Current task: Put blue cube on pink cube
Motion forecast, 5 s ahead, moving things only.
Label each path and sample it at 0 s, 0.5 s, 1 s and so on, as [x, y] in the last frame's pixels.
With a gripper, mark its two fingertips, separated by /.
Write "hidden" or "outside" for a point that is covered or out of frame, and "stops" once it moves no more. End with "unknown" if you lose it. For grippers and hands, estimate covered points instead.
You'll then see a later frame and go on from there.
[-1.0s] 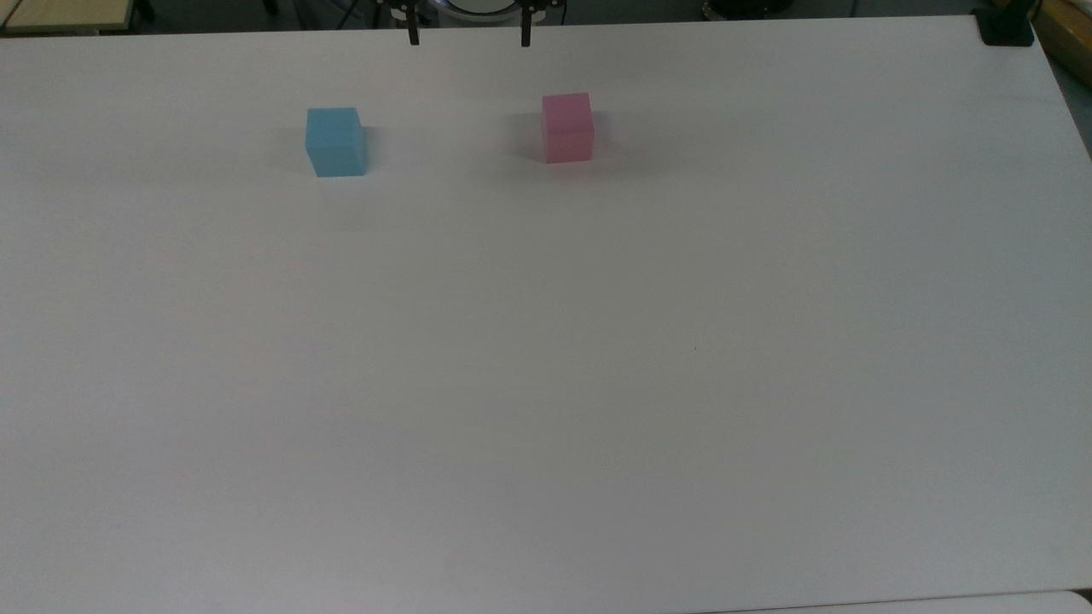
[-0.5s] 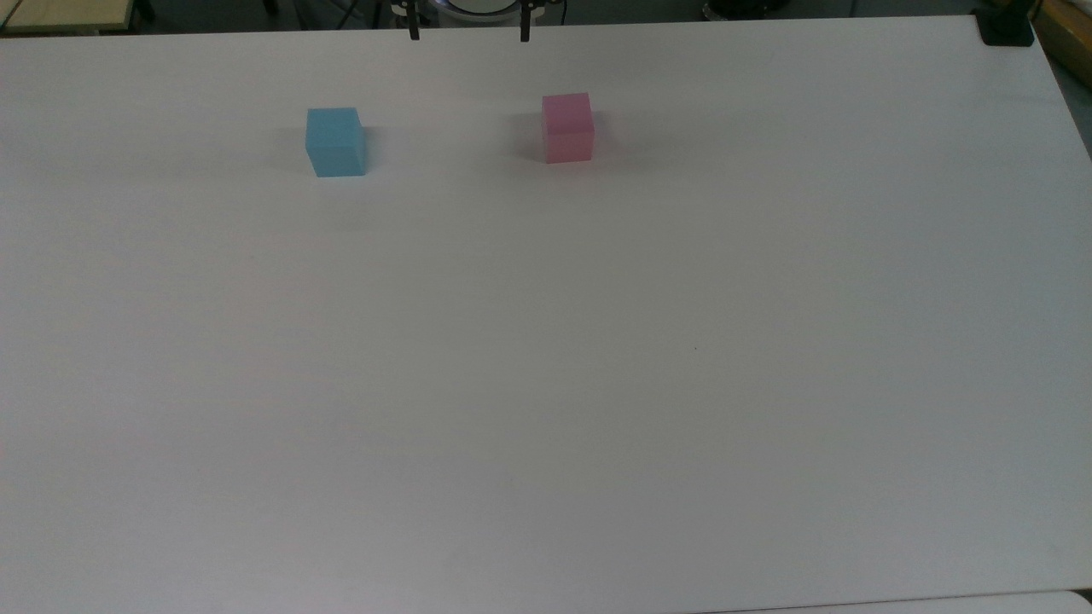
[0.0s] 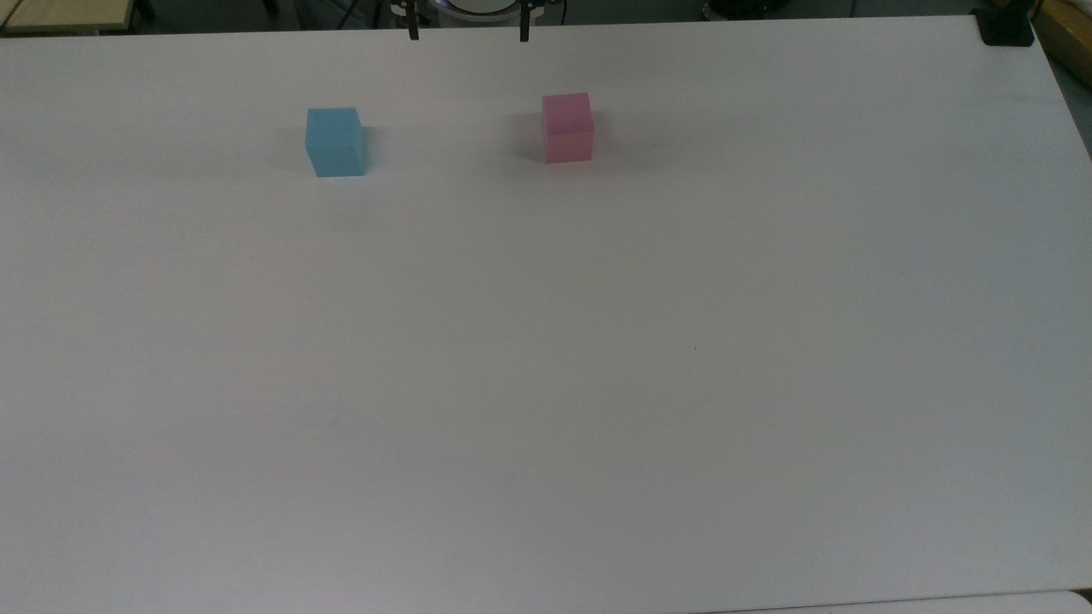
blue cube: [336, 142] [336, 142] [336, 142] [336, 142] [336, 142] [336, 142] [336, 142] [334, 138] [317, 87] [331, 48] [421, 34]
gripper: [413, 27]/[514, 32] outside outside outside [264, 47]/[344, 49] [297, 116]/[368, 116] [303, 142]/[370, 142] [315, 152]/[358, 151] [301, 117]/[347, 117] [280, 23]/[336, 23] [395, 33]/[453, 35]

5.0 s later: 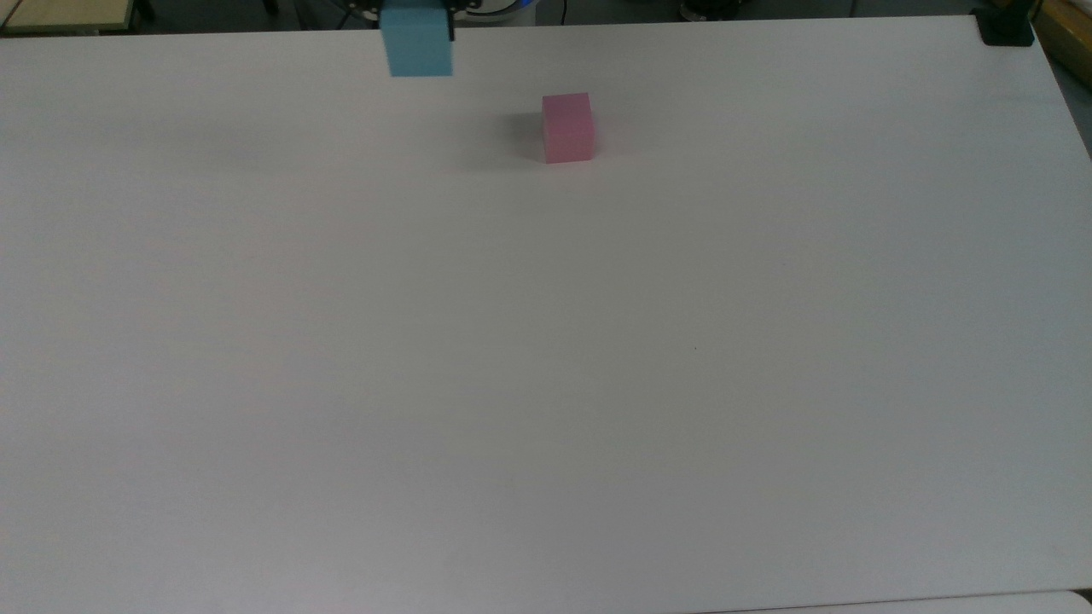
blue cube: [416, 34] [540, 25] [573, 6] [583, 59] [580, 91] [572, 102] stops
gripper: [391, 33]/[448, 35] [512, 30]/[568, 29] [547, 16]/[598, 11] [564, 83]/[610, 80] [558, 106]/[603, 103] [550, 117]/[594, 115] [549, 117]/[595, 114] [526, 103]/[597, 100] [522, 34]/[603, 32] outside [427, 7]/[528, 10]

